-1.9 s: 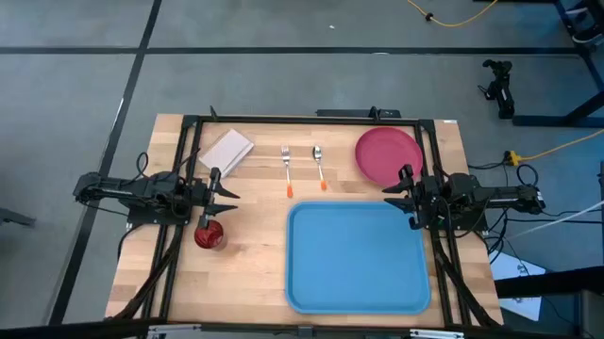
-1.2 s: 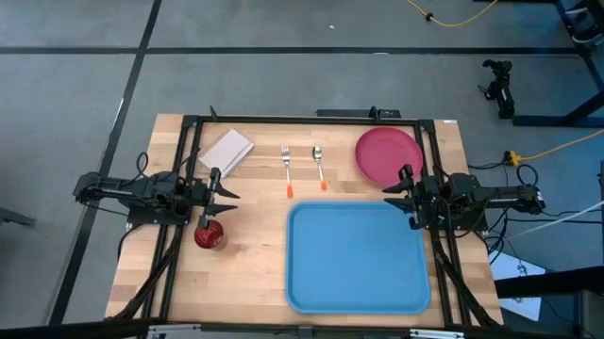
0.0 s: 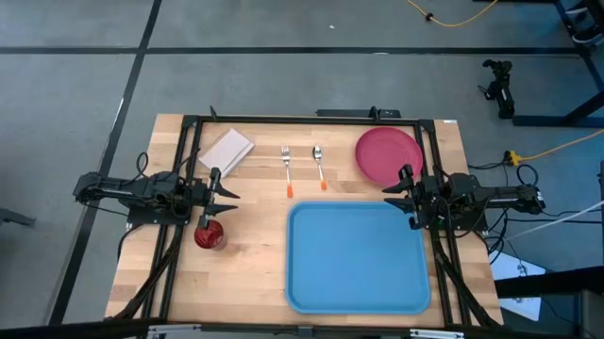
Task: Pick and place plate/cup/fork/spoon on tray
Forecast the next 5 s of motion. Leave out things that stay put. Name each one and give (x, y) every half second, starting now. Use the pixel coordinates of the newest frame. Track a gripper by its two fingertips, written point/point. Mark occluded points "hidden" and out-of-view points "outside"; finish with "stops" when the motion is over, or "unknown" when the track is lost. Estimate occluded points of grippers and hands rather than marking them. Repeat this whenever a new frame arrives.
robot's right gripper: (385, 199)/(383, 192) (385, 199)/(383, 192) (385, 197)/(384, 189) (385, 197)/(384, 189) (385, 197)/(384, 189) (385, 197)/(384, 189) (385, 197)/(384, 189) (386, 197)/(384, 189) (415, 202)/(409, 193) (404, 162)/(405, 154) (381, 156)/(386, 151)

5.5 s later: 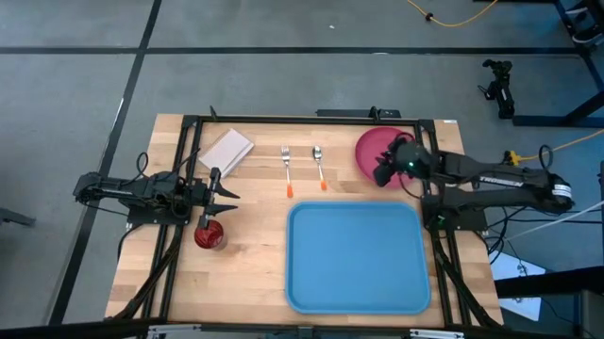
pink plate: (389, 156) (389, 156) (389, 157) (389, 157) (389, 158) (379, 158) (368, 157) (359, 180) (368, 219) (381, 238) (384, 242)
robot's right gripper: (375, 159)/(380, 155) (368, 174)/(373, 170) (366, 179)/(371, 175) (367, 183)/(371, 179) (364, 181)/(368, 177) (365, 178)/(367, 175) (359, 172)/(359, 172) (348, 207)/(348, 207) (363, 249)/(363, 249) (374, 274)/(374, 272) (375, 277)/(376, 274)

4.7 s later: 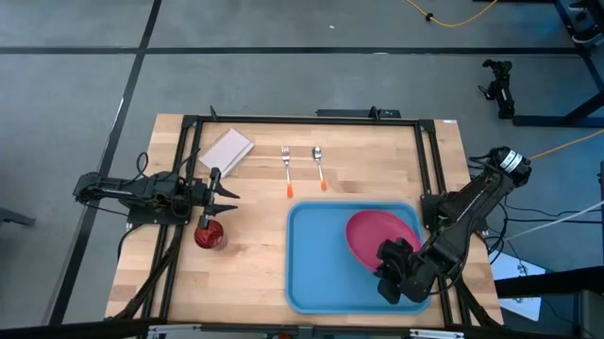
pink plate: (383, 241) (384, 242) (384, 245) (386, 246) (384, 251) (382, 255) (382, 256) (383, 258) (383, 261) (384, 265) (384, 267)
robot's right gripper: (375, 276)/(376, 274) (375, 276)/(376, 274) (374, 280)/(375, 278) (376, 277)/(377, 275) (374, 283)/(376, 278) (368, 267)/(369, 261) (366, 206)/(370, 202) (372, 205)/(377, 204) (372, 214)/(376, 213) (368, 225)/(372, 224) (353, 193)/(357, 190)

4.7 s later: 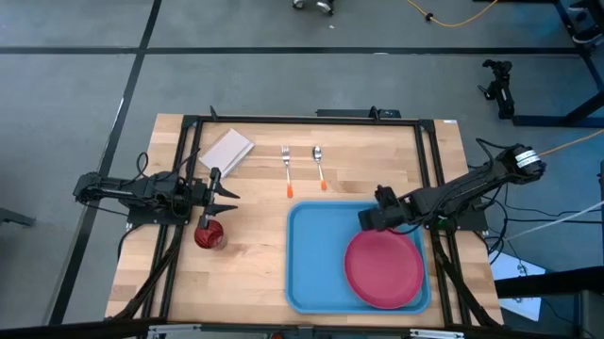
spoon with orange handle: (320, 168) (320, 168) (320, 168) (320, 168) (320, 168) (320, 168) (320, 168) (321, 167) (323, 177) (322, 205) (322, 233)
robot's right gripper: (367, 216)/(371, 215) (344, 206)/(345, 200) (332, 183)/(335, 179) (306, 167)/(309, 164) (312, 166)/(316, 164) (315, 169)/(319, 168) (316, 169)/(320, 167) (317, 169)/(321, 167) (319, 167)/(320, 167) (312, 187)/(312, 187) (317, 232)/(317, 232)

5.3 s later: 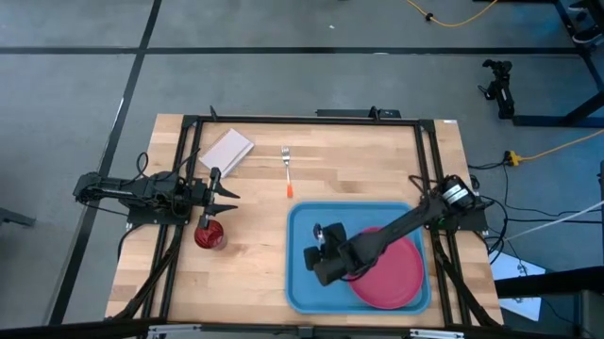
spoon with orange handle: (322, 250) (325, 257) (327, 264) stops
robot's right gripper: (322, 250)/(322, 250) (326, 264)/(326, 264) (327, 267)/(329, 267) (326, 267)/(328, 267) (324, 265)/(329, 265) (311, 249)/(316, 247) (309, 218)/(314, 217) (287, 182)/(292, 181) (279, 169)/(283, 169) (286, 167)/(289, 166) (284, 166)/(288, 165)

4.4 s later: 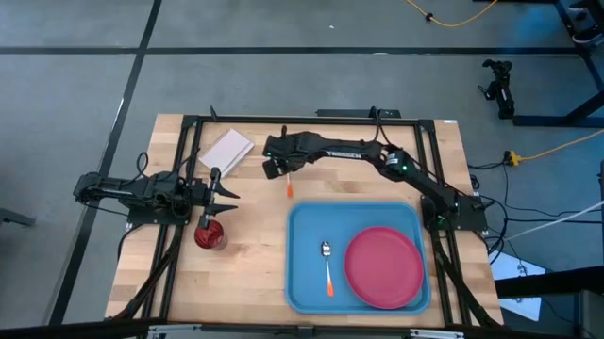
fork with orange handle: (288, 171) (288, 171) (288, 171) (287, 171) (287, 171) (288, 171) (291, 171) (295, 171) (296, 170) (297, 167) (297, 208)
robot's right gripper: (284, 166)/(287, 165) (285, 166)/(288, 165) (285, 168)/(290, 166) (283, 172)/(289, 171) (283, 173)/(289, 172) (287, 173)/(291, 172) (291, 173)/(295, 173) (295, 174)/(297, 173) (296, 171)/(296, 171) (295, 167)/(295, 167) (298, 207)/(298, 207)

